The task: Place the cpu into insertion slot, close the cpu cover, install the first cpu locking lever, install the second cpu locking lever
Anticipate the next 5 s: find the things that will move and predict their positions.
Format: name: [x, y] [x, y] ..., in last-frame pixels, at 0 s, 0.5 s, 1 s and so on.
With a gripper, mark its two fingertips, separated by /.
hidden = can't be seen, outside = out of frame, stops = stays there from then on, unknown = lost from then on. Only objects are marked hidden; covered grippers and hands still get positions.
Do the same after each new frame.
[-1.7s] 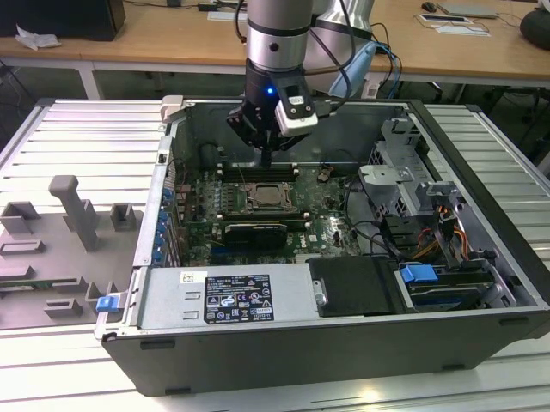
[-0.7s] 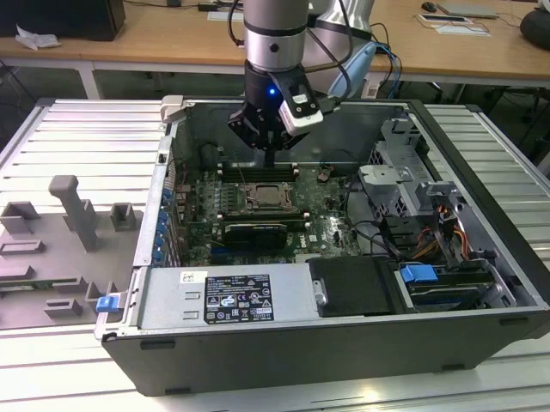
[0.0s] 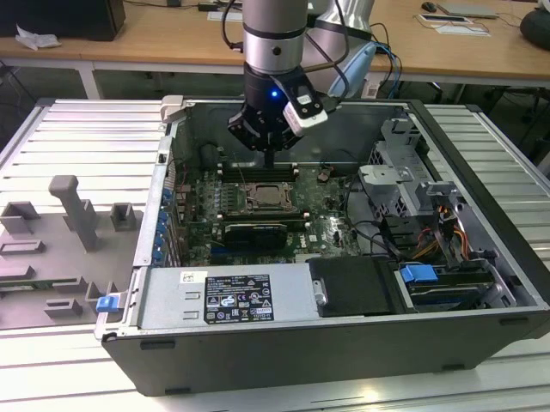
gripper: [268, 167]/[268, 167] [255, 168]/[255, 168] [241, 169]/[241, 169] [234, 169]/[234, 169] [231, 169]/[231, 169] [229, 168]/[229, 168] [229, 167]/[229, 167] [229, 165]/[228, 165] [229, 163]/[228, 163] [234, 163]/[233, 163] [239, 163]/[239, 163]

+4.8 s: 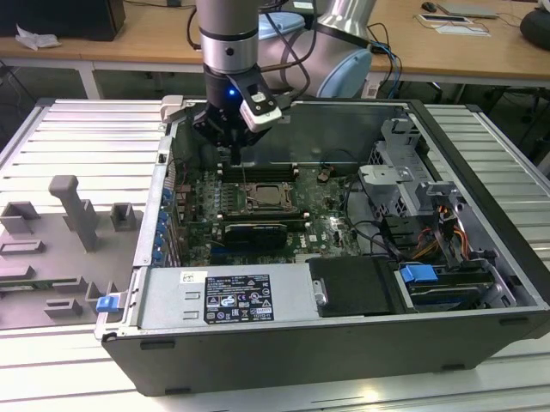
first metal CPU locking lever: [243, 170] [245, 170] [246, 170] [251, 172] [257, 174] [263, 176] stops
gripper: [238, 163]/[237, 163] [239, 163]/[239, 164] [241, 164]/[240, 164] [245, 164]/[244, 164] [251, 165]/[250, 165] [255, 163]/[255, 163] [256, 164]/[256, 164] [260, 166]/[260, 166] [264, 168]/[263, 168] stops

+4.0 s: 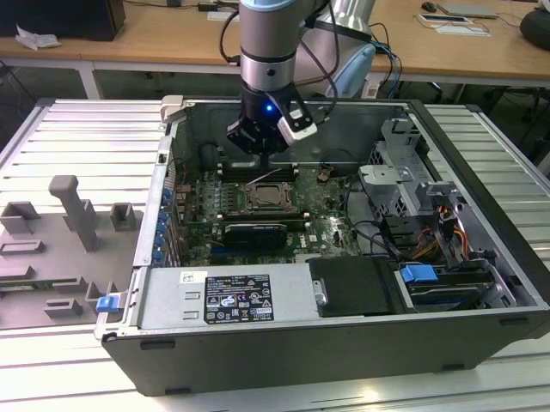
gripper: [264, 168]/[263, 168] [265, 170]/[265, 170] [267, 171]/[267, 171] [269, 171]/[269, 171] [272, 172]/[271, 172] [273, 175]/[273, 175] [274, 177]/[274, 177] stops

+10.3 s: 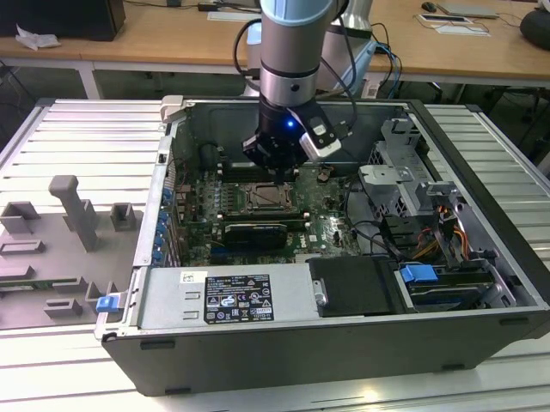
gripper: [279, 183]/[278, 183] [279, 180]/[279, 180] [280, 185]/[280, 185] [279, 193]/[279, 193] [279, 198]/[279, 198] [267, 200]/[267, 200] [258, 204]/[257, 204] stops

